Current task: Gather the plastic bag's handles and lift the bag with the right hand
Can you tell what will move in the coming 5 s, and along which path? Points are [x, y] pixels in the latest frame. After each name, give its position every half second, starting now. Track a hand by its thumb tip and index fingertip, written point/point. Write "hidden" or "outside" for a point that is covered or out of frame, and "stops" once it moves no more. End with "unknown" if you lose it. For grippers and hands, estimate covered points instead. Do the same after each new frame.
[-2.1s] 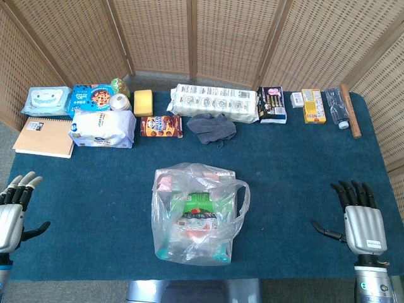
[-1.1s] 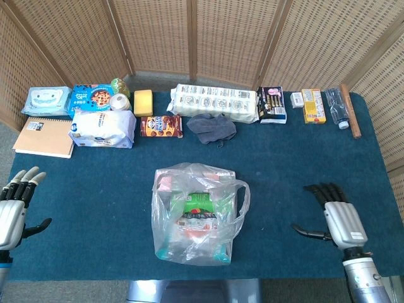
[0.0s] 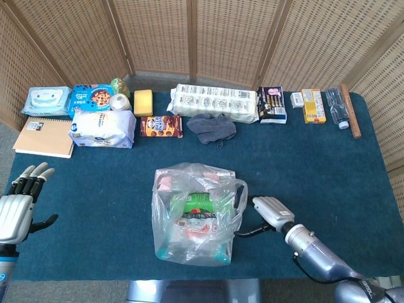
clear plastic bag of groceries: [196, 214] [194, 214] [193, 214] [193, 214] [193, 213] [200, 203] [193, 209] [194, 209] [195, 208] [196, 206] [200, 202]
left robot hand: [57, 216]/[54, 170] [57, 216]/[54, 170] [60, 216]/[58, 171] [60, 216]/[59, 172] [60, 217]/[59, 172] [62, 217]/[62, 172] stops
right robot hand: [234, 233]/[235, 205] [219, 216]/[219, 200] [220, 197]/[210, 196] [222, 201]/[209, 198] [223, 177]/[210, 186] [251, 162]/[241, 167] [240, 166]/[220, 169] [244, 173]/[223, 172] [251, 180]/[230, 176] [253, 172]/[232, 167] [260, 155]/[239, 155]

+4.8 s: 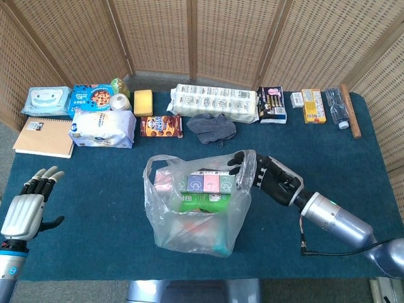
clear plastic bag of groceries: [197, 204] [206, 199] [203, 201] [198, 204] [196, 205] [197, 205] [195, 204] [193, 198] [200, 200] [198, 205] [199, 205]
left robot hand: [64, 217]/[64, 173] [64, 218]/[64, 173] [65, 218]/[65, 173] [65, 218]/[65, 174] [65, 218]/[65, 174] [65, 218]/[65, 174] [65, 218]/[65, 174] [63, 218]/[63, 173] [70, 212]/[72, 168] [102, 198]/[116, 161] [134, 187]/[158, 164]
right robot hand: [256, 157]/[234, 156] [266, 152]/[246, 154] [268, 156]/[242, 156] [260, 157]/[232, 154] [259, 159]/[228, 151] [257, 166]/[231, 152] [259, 161]/[227, 149] [260, 143]/[225, 138] [268, 144]/[246, 148] [262, 152]/[243, 158] [262, 153]/[244, 158]

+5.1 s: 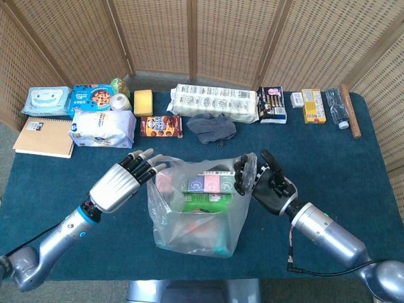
left robot hand: [140, 185]/[165, 165] [162, 179]/[175, 172] [166, 175]/[173, 169] [174, 165]/[186, 150] [179, 160]/[194, 140] [179, 158]/[194, 135] [182, 156]/[198, 132] [189, 155]/[208, 131] [191, 155]/[210, 130] [201, 153]/[225, 129] [209, 157]/[234, 133]
right robot hand: [263, 152]/[244, 157] [268, 153]/[248, 158] [272, 153]/[251, 158] [265, 158]/[238, 160] [255, 166]/[223, 167] [254, 165]/[216, 170] [254, 162]/[212, 171] [247, 167]/[208, 174] [246, 162]/[207, 168] [240, 165]/[201, 170] [235, 165]/[198, 170]

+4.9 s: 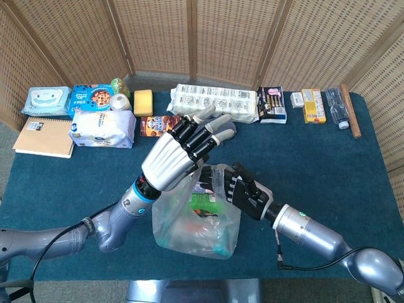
clear plastic bag of groceries: [196, 211] [195, 213] [195, 214] [195, 214] [195, 215] [195, 214] [195, 213] [195, 211] [196, 209] [197, 208] [199, 203]
left robot hand: [208, 157]/[233, 133] [212, 158]/[239, 134] [217, 160]/[244, 136] [221, 160]/[249, 135] [221, 159]/[250, 133] [221, 157]/[247, 129] [216, 157]/[242, 125] [201, 166]/[232, 119] [200, 163]/[227, 119] [193, 166]/[216, 120] [151, 165]/[160, 116]
right robot hand: [235, 165]/[199, 170] [232, 164]/[196, 172] [228, 161]/[192, 173] [226, 161]/[189, 176] [225, 163]/[188, 180] [224, 165]/[190, 184] [226, 164]/[198, 177] [232, 160]/[205, 175] [236, 157]/[210, 172] [241, 153]/[215, 168] [248, 145]/[221, 160]

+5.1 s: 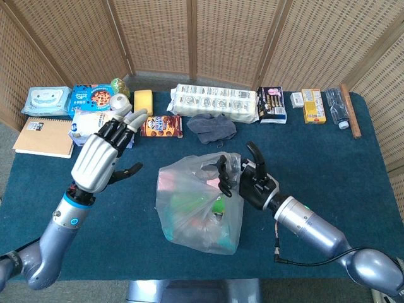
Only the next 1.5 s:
clear plastic bag of groceries: [200, 202] [214, 185] [235, 164] [219, 165]
left robot hand: [141, 165]/[146, 116] [93, 193]/[90, 146] [66, 217]/[62, 170] [55, 235]/[50, 188]
right robot hand: [249, 144]/[223, 158] [237, 149]/[235, 140] [251, 130]/[249, 119] [266, 116]/[259, 104]

